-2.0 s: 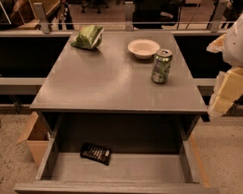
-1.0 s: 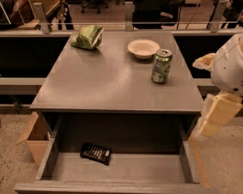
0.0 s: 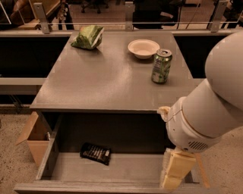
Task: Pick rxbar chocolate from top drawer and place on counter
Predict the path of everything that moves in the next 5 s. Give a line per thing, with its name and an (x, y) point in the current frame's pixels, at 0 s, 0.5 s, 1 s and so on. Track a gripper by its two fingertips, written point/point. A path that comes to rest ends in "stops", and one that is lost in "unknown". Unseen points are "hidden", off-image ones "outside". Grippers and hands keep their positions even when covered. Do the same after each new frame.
robot gripper with yellow fingers: (166, 189)/(158, 111) (160, 188)/(155, 112) (150, 185)/(147, 116) (142, 185)/(140, 120) (134, 181)/(133, 121) (127, 177)/(128, 121) (121, 174)/(125, 120) (113, 173)/(122, 121) (107, 172)/(122, 121) (103, 171)/(121, 122) (101, 171)/(119, 122)

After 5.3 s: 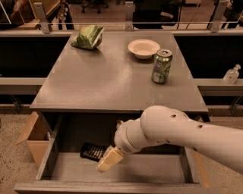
robot gripper with yellow fingers: (99, 171)/(118, 122) (92, 177)/(111, 127) (86, 183)/(107, 132) (86, 184)/(106, 133) (85, 185)/(105, 135) (85, 184)/(102, 137) (84, 183)/(107, 132) (85, 181)/(107, 131) (87, 177)/(108, 129) (89, 170)/(111, 124) (92, 163)/(114, 120)

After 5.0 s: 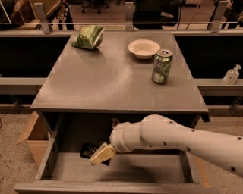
robot gripper with yellow fingers: (92, 163)/(114, 120) (86, 167)/(107, 122) (80, 170)/(101, 125) (78, 172)/(100, 126) (76, 173)/(99, 128) (75, 175)/(97, 129) (76, 176)/(97, 131) (77, 175)/(96, 133) (80, 165)/(90, 139) (82, 160)/(88, 148) (83, 161)/(88, 148)

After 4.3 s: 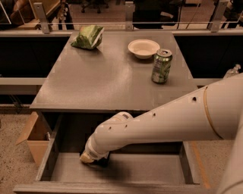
black rxbar chocolate bar: (95, 156) (95, 156) (97, 156) (99, 155) (94, 152) (88, 150) (89, 147) (91, 142) (92, 132) (92, 121) (90, 109)
robot gripper with yellow fingers: (82, 160)/(87, 147) (83, 160)/(88, 148) (84, 160)/(89, 147) (85, 158)/(91, 145) (80, 155)/(86, 142) (74, 154)/(80, 141) (74, 150)/(80, 136) (75, 144)/(82, 129) (76, 135)/(83, 119) (75, 124)/(82, 108) (72, 114)/(78, 97)

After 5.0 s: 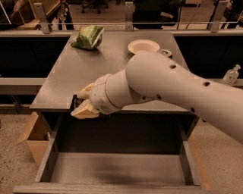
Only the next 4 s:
black rxbar chocolate bar: (90, 109) (87, 98) (86, 93) (87, 92) (89, 93) (88, 93) (88, 94) stops
robot gripper with yellow fingers: (72, 114)/(78, 97) (70, 104)/(76, 88) (71, 99)/(76, 83) (73, 97)/(77, 82) (74, 97)/(79, 83) (74, 97)/(79, 83) (73, 103)/(81, 76) (75, 108)/(87, 66) (84, 102)/(97, 58)

